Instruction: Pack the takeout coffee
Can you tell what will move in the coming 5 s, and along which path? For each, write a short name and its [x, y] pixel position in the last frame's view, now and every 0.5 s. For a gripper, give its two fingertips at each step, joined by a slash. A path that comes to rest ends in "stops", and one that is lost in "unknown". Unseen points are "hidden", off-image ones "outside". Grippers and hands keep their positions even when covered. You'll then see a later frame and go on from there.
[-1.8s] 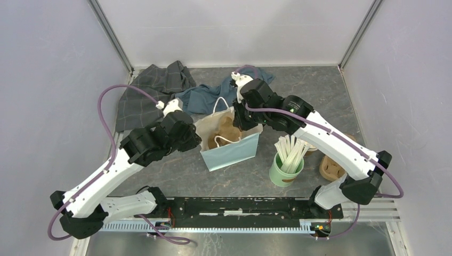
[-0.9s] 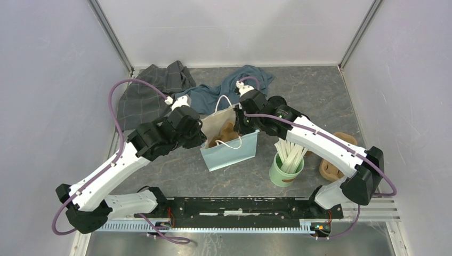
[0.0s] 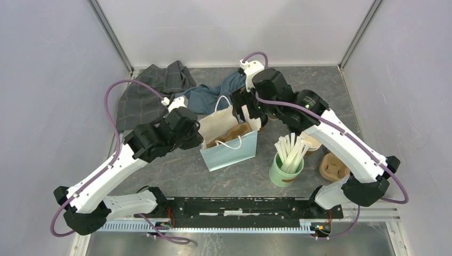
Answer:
light blue paper bag: [228, 138] [228, 137] [218, 129] [212, 136] [204, 136] [195, 136] [194, 136] [194, 136] [199, 131] [210, 124] [214, 122]
brown cardboard cup carrier: [229, 142] [229, 141] [219, 132] [211, 142] [205, 142] [199, 143] [198, 143] [198, 143] [202, 139] hidden hidden
robot's left gripper: [202, 138]/[202, 138] [201, 138]/[201, 138] [193, 133]/[193, 133] [181, 138]/[192, 134] [170, 146]/[186, 137] [164, 140]/[180, 129] [159, 151]/[174, 140] [160, 150]/[172, 142] [173, 136]/[175, 135] [186, 118]/[186, 118] [182, 121]/[187, 121]
robot's right gripper: [234, 112]/[253, 101] [248, 118]/[253, 116] [243, 110]/[243, 110] [236, 118]/[246, 113] [232, 120]/[249, 110] [224, 111]/[242, 101] [252, 112]/[270, 105] [248, 112]/[265, 105] [249, 116]/[266, 108] [242, 102]/[259, 96] [231, 91]/[243, 88]

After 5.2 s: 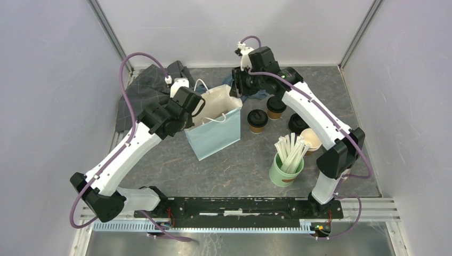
robot's left gripper: [181, 119]/[185, 119] [176, 116]/[176, 116] [171, 117]/[176, 116] [171, 117]/[178, 117] stops
robot's right gripper: [230, 94]/[237, 92] [228, 107]/[230, 106] [256, 96]/[275, 91] [251, 117]/[267, 109] [251, 119]/[266, 111] stops

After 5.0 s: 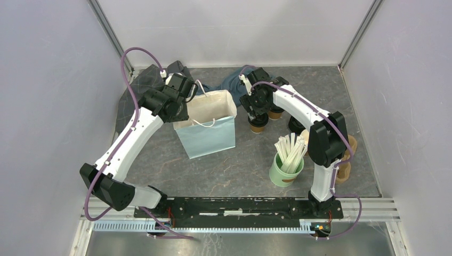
light blue paper bag: [206, 124] [206, 124] [206, 124] [206, 123] [205, 124] [200, 133] [200, 141] [201, 142] [203, 141] [205, 141] [203, 137]
brown coffee cup with black lid: [257, 122] [257, 122] [261, 98] [256, 86] [237, 99] [221, 125] [217, 142] [212, 148] hidden [210, 140] hidden
robot's left gripper: [174, 118]/[181, 117] [170, 117]/[184, 116] [169, 115]/[180, 111] [178, 112]/[178, 112] [177, 109]/[177, 109] [172, 119]/[172, 119] [174, 126]/[174, 126] [172, 130]/[172, 130] [172, 134]/[172, 134] stops
robot's right gripper: [251, 119]/[265, 112] [252, 117]/[265, 111] [262, 94]/[277, 87] [259, 88]/[273, 78] [238, 111]/[246, 94] [226, 132]/[231, 112] [222, 157]/[226, 136] [213, 168]/[216, 147] [209, 149]/[216, 130] [207, 152]/[209, 133] [205, 144]/[204, 125]

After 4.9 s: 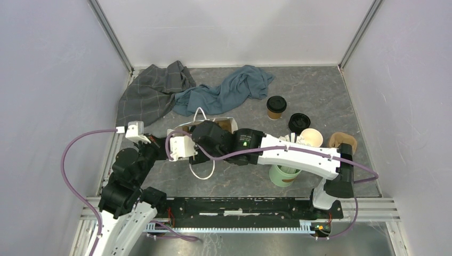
robot's right gripper: [204, 146]/[203, 127] [210, 141]/[206, 124] [210, 143]/[206, 127] [217, 144]/[212, 129] [208, 142]/[202, 126] [215, 141]/[209, 126] [207, 137]/[202, 122] [211, 145]/[205, 130] [213, 139]/[208, 123] [215, 131]/[211, 116] [212, 131]/[207, 116]

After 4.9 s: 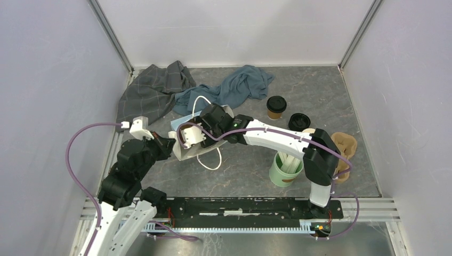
brown cardboard cup carrier: [201, 134] [200, 133] [200, 137] [202, 143] [199, 146] [198, 142] [198, 140] [198, 142] stops
robot's right gripper: [212, 131]/[207, 117] [208, 130]/[204, 115] [209, 133]/[205, 118] [213, 145]/[210, 129] [213, 148]/[211, 132] [208, 147]/[207, 131] [206, 145]/[205, 130] [206, 146]/[206, 131] [204, 146]/[206, 124] [203, 144]/[207, 122] [197, 130]/[210, 108]

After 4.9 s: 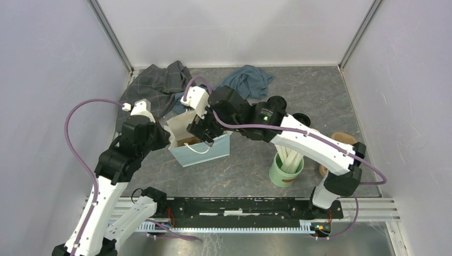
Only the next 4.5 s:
light blue paper bag: [198, 136] [200, 135] [202, 133] [206, 133] [206, 131] [206, 130] [206, 132] stops
brown cardboard cup carrier: [199, 145] hidden hidden hidden hidden hidden hidden [211, 141] stops
robot's left gripper: [169, 133]/[169, 133] [169, 132]/[169, 132] [173, 133]/[173, 133] [182, 135]/[182, 135] [179, 137]/[186, 133] [159, 116]/[171, 110] [181, 142]/[184, 140] [191, 158]/[193, 157] [192, 163]/[195, 160] [189, 150]/[192, 149]
robot's right gripper: [198, 133]/[209, 111] [238, 109]/[261, 98] [235, 161]/[253, 154] [228, 145]/[246, 145] [236, 137]/[254, 135] [235, 144]/[253, 141] [236, 148]/[253, 146] [232, 141]/[249, 138] [234, 139]/[251, 135] [235, 143]/[252, 139]

